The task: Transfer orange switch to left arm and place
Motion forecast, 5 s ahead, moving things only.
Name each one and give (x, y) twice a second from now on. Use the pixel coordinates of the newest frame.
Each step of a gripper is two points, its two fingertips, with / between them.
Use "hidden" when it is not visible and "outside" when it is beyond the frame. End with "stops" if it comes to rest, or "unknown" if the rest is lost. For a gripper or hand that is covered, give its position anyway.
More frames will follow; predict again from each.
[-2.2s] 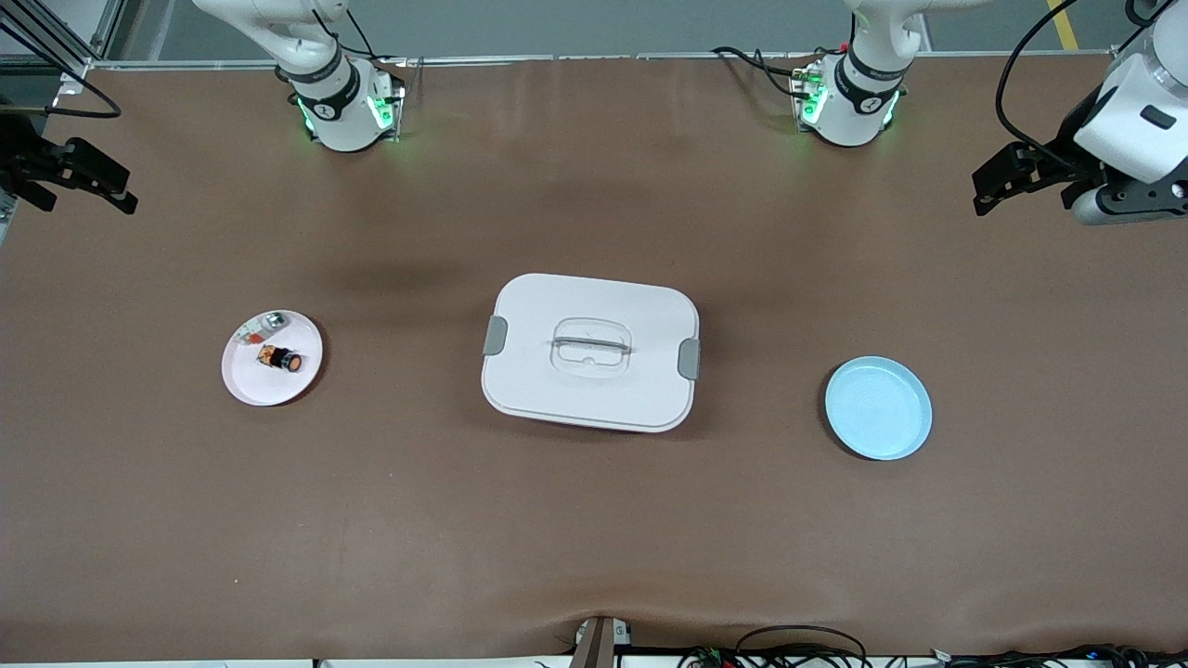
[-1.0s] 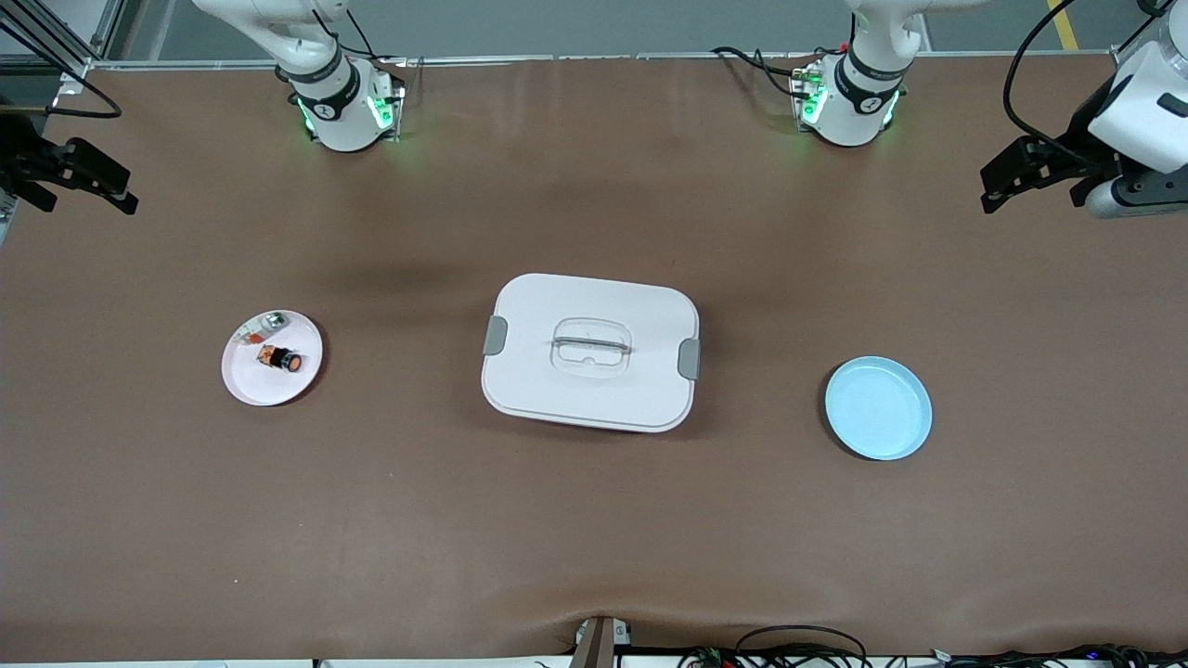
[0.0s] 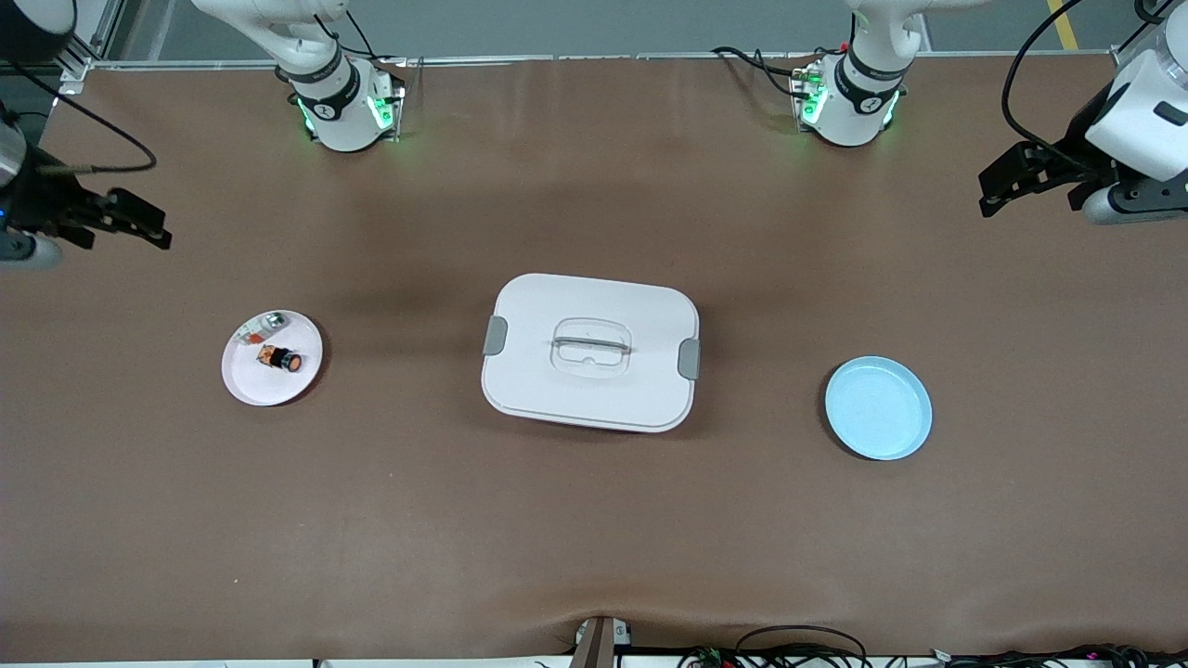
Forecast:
orange and black switch: (280, 358) (280, 358) (280, 358) (280, 358) (280, 358) (280, 358) (280, 358) (280, 358) (287, 350) (308, 328) (328, 306)
robot's left gripper: (985, 210)/(1066, 204) (986, 211)/(1067, 205) (986, 211)/(1067, 205) (986, 211)/(1067, 205) (985, 211)/(1067, 205) (985, 211)/(1066, 205) (981, 210)/(1062, 205) (970, 220)/(1048, 216) (899, 211)/(965, 220) (808, 205)/(867, 224) (744, 211)/(794, 233)
robot's right gripper: (97, 244)/(167, 245) (150, 332)/(211, 332) (188, 366)/(243, 368) (209, 355)/(258, 361) (231, 358)/(276, 368) (243, 356)/(287, 366) (253, 350)/(297, 360) (257, 348)/(298, 357) (263, 350)/(296, 357) (247, 341)/(282, 347) (241, 299)/(283, 311)

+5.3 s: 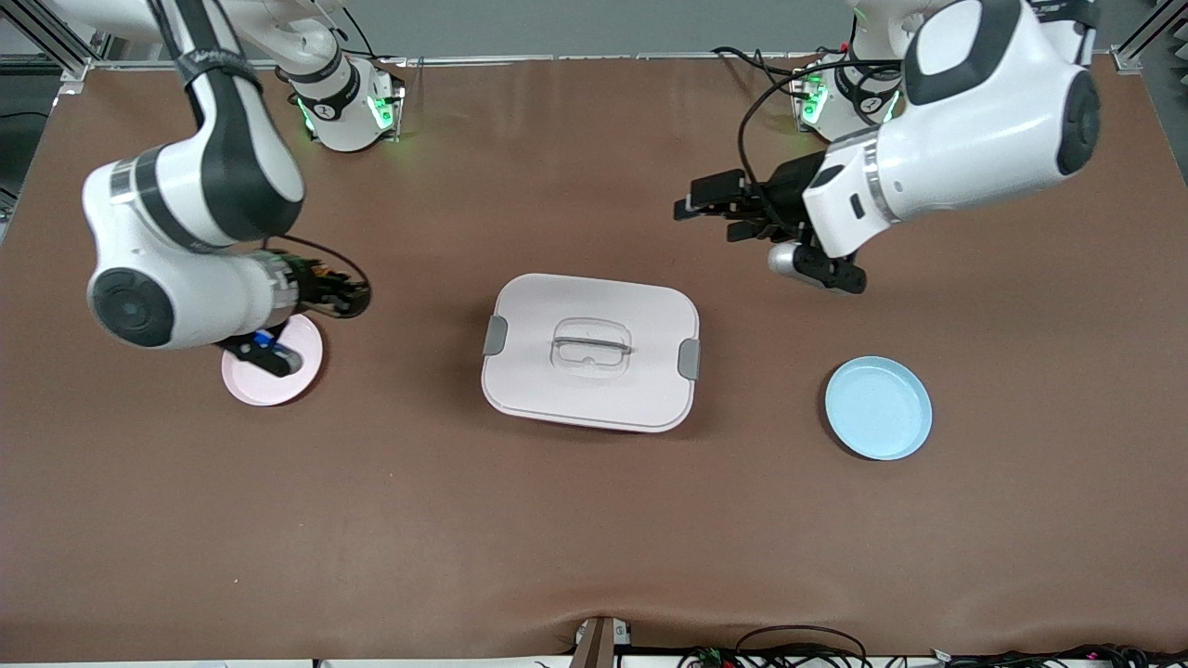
orange and black switch: (342, 291) (472, 246) (549, 236) (596, 228) (608, 225) stops
robot's left gripper: (677, 212)/(725, 232) (617, 208)/(662, 226) (619, 211)/(656, 223) (622, 215)/(655, 226) (621, 218)/(649, 230) (622, 223)/(647, 235) (616, 222)/(640, 235) (611, 227)/(633, 240) (605, 225)/(625, 237) stops
robot's right gripper: (319, 265)/(359, 286) (464, 210)/(498, 242) (550, 207)/(575, 247) (606, 205)/(623, 250) (623, 202)/(638, 248) stops

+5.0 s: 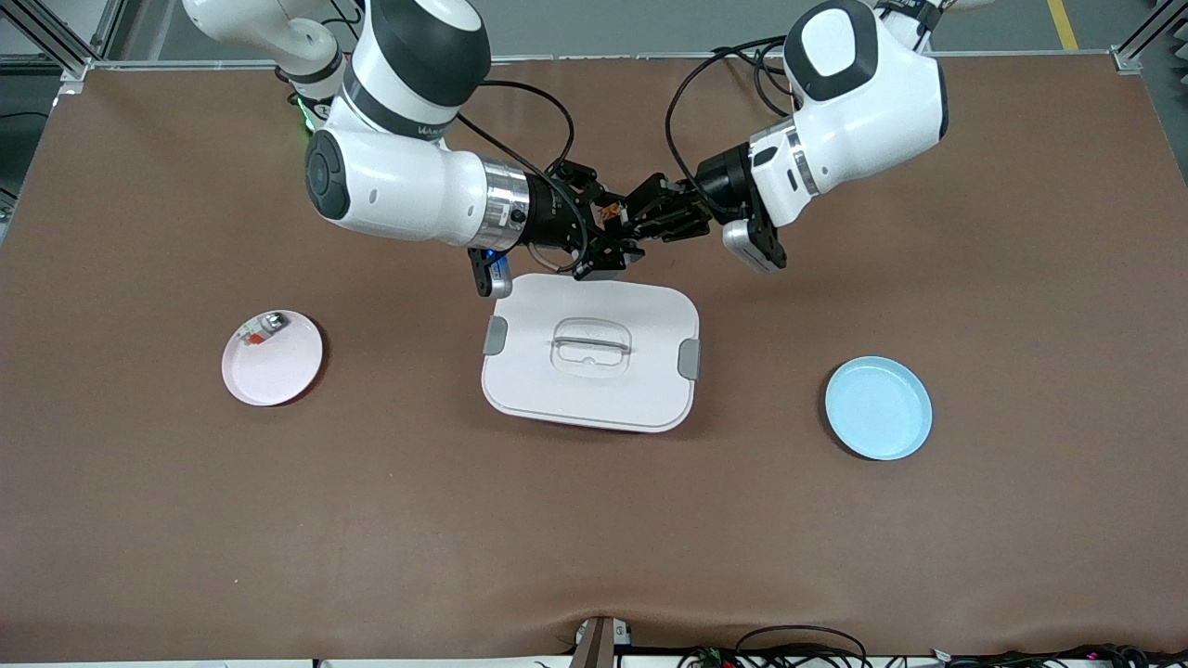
orange and black switch: (616, 228) (638, 254) (686, 285) (783, 311) (847, 333) (873, 365) (883, 389) (879, 401) stops
robot's left gripper: (606, 232)/(619, 239) (626, 251)/(640, 260) (673, 282)/(690, 291) (768, 300)/(787, 310) (847, 321)/(863, 336) (883, 352)/(894, 369) (883, 382)/(890, 399) (878, 394)/(883, 411) (871, 400)/(876, 417) (876, 391)/(888, 429) (882, 396)/(911, 441)
robot's right gripper: (624, 205)/(639, 252) (619, 199)/(638, 261) (602, 207)/(622, 269) (512, 189)/(548, 238) (440, 199)/(488, 229) (324, 228)/(380, 242) (187, 256)/(251, 257) (85, 258)/(154, 257) (79, 250)/(151, 250) (63, 240)/(137, 241) (41, 237)/(116, 240)

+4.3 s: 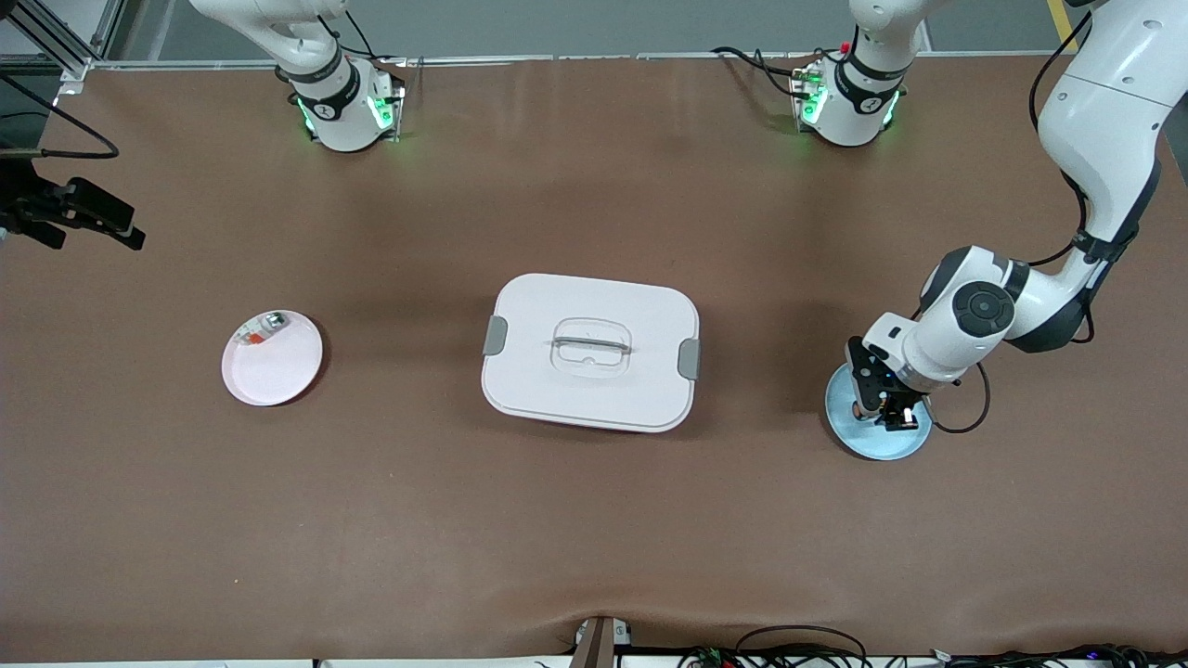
robot's left gripper: (874, 396)/(881, 423) (880, 391)/(904, 437) (901, 404)/(940, 448) (920, 418)/(971, 457) (960, 413)/(1024, 445) (974, 371)/(1048, 387) (963, 340)/(1041, 344) (1003, 292)/(1088, 289) (1000, 224)/(1084, 221) (994, 192)/(1075, 190) (981, 190)/(1062, 189)
robot's right gripper: (65, 241)/(139, 242) (38, 236)/(113, 239) (50, 240)/(124, 243) (57, 242)/(129, 246) (55, 217)/(127, 222) (51, 212)/(123, 218) (53, 212)/(124, 217) (52, 212)/(124, 217) (51, 212)/(123, 217) (56, 197)/(127, 202) (46, 195)/(120, 202)

